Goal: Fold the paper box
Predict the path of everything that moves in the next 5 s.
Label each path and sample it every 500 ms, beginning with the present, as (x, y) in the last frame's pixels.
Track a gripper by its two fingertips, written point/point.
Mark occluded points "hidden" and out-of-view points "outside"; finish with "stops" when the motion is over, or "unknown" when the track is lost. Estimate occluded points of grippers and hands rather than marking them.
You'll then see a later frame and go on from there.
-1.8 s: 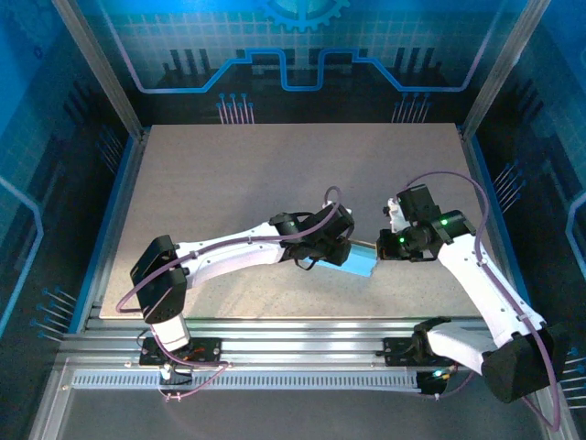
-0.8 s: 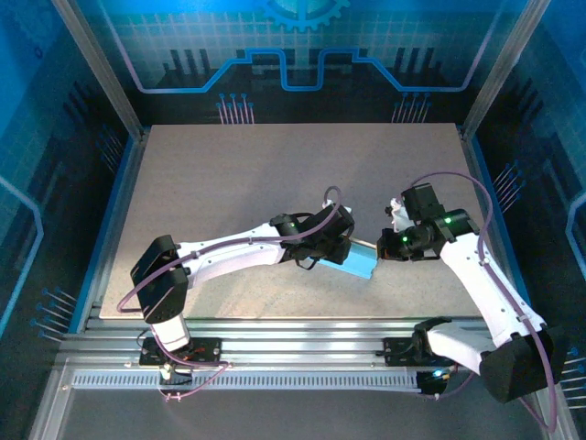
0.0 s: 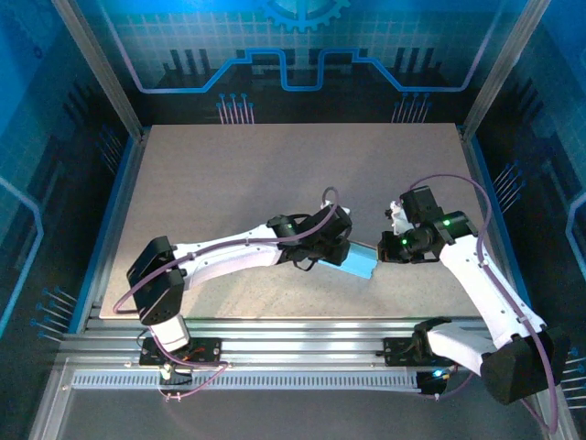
robot's left gripper: (335, 247)/(342, 250) (307, 230)/(318, 233) (287, 225)/(299, 232) (295, 228)/(305, 235) (298, 223)/(306, 229) (293, 217)/(305, 226) (301, 214)/(310, 221) (296, 216)/(306, 224) (294, 226)/(302, 233) (296, 231)/(303, 236) (302, 228)/(305, 230)

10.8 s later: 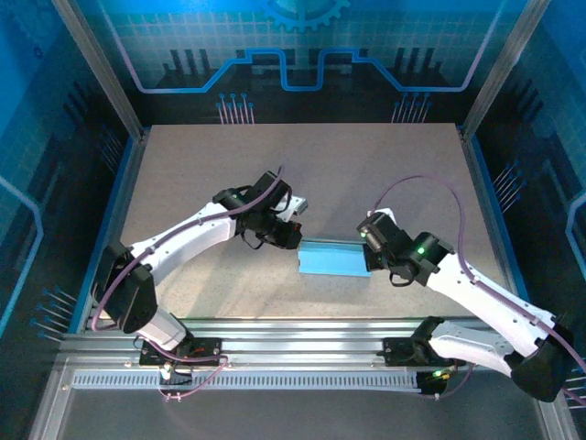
light blue paper box: (335, 257) (336, 256) (339, 255) (342, 251) (344, 250) (348, 249) stops
robot's left gripper: (298, 244)/(298, 244) (300, 244)/(300, 244) (302, 245)/(302, 245) (305, 243)/(306, 243) (307, 242)/(307, 243) (309, 239)/(309, 239) stops
robot's right gripper: (378, 248)/(378, 248) (378, 253)/(379, 253) (362, 249)/(389, 241) (342, 257)/(370, 237) (334, 253)/(359, 229) (330, 252)/(352, 230) (332, 254)/(353, 233) (333, 252)/(350, 235) (332, 254)/(347, 238) stops

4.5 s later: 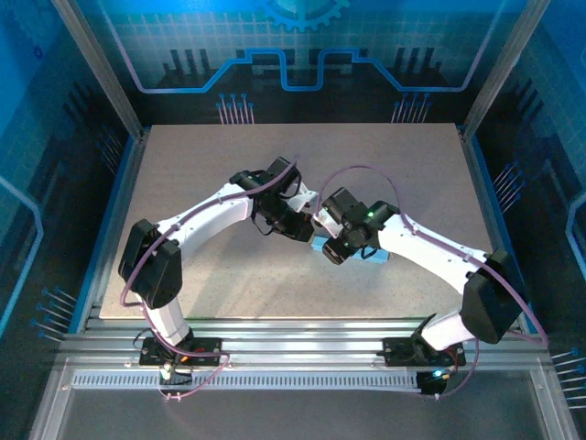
light blue paper box: (351, 249) (350, 249) (347, 250) (344, 252) (344, 252) (342, 253) (338, 256) stops
robot's left gripper: (311, 240)/(311, 240) (311, 237)/(311, 238) (301, 229)/(310, 232) (304, 220)/(313, 225) (307, 220)/(315, 225) (305, 219)/(314, 224) (301, 220)/(309, 225) (303, 221)/(311, 227) (300, 218)/(308, 224) (299, 211)/(307, 218) (303, 215)/(310, 220)
robot's right gripper: (333, 253)/(346, 239) (333, 252)/(344, 241) (332, 249)/(341, 240) (330, 247)/(338, 239) (330, 245)/(338, 237) (326, 246)/(334, 239) stops

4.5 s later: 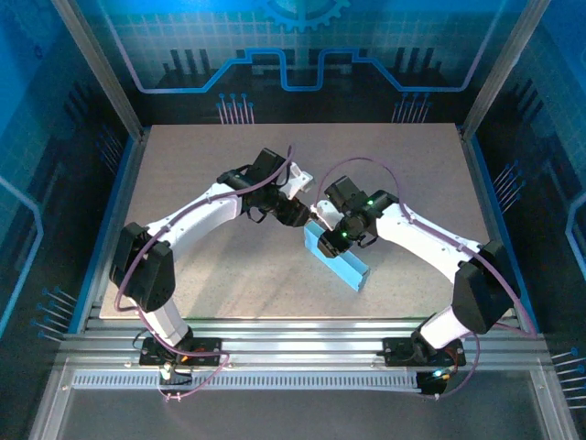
robot's left gripper: (299, 211)/(307, 218) (303, 215)/(310, 220) (305, 210)/(312, 216) (305, 211)/(312, 217) (308, 214)/(312, 217) (311, 219)/(312, 220) (311, 221)/(311, 221) (307, 226)/(307, 226) (304, 229)/(304, 230) stops

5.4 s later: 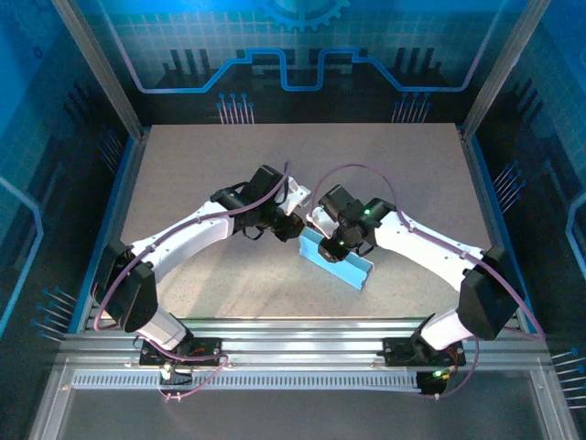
robot's right gripper: (326, 252)/(333, 246) (325, 254)/(334, 244) (324, 254)/(335, 243) (324, 254)/(334, 243) (337, 235)/(353, 225) (385, 253)/(398, 251) (383, 255)/(392, 255) (381, 250)/(388, 250) stops

